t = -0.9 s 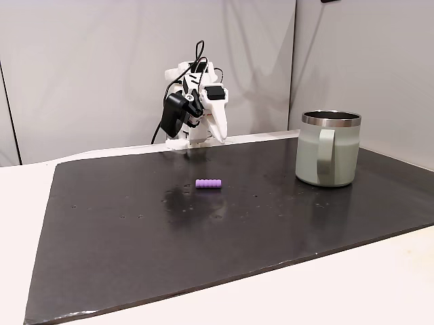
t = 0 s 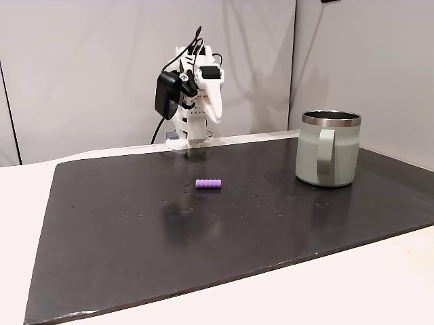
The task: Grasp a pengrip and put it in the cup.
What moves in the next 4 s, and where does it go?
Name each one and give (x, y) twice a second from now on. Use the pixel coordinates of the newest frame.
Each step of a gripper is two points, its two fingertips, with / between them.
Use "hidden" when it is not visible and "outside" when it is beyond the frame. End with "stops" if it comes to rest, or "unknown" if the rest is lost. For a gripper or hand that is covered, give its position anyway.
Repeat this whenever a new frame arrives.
purple pen grip: (208, 183) (208, 183) (208, 183) (208, 183) (208, 183) (209, 182) (241, 159) (280, 130) (320, 101)
white robot gripper: (218, 123)/(216, 122) (212, 117)/(211, 118) (207, 133)/(208, 131) (204, 162)/(207, 154) (201, 192)/(207, 178) (204, 188)/(206, 181) (238, 163)/(237, 159) (280, 133)/(276, 130) (323, 102)/(314, 102)

